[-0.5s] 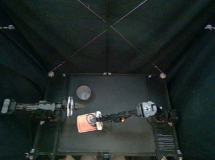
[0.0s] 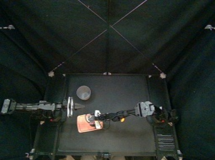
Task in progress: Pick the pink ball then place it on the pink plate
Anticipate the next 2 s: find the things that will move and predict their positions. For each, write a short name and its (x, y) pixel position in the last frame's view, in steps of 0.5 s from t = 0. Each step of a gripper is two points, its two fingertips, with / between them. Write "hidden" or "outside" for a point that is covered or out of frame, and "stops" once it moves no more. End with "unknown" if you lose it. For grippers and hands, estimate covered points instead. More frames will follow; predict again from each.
right gripper: (89, 125)/(88, 117) (96, 121)/(97, 113) (115, 110)/(115, 102) (122, 111)/(122, 103) (127, 112)/(128, 104)

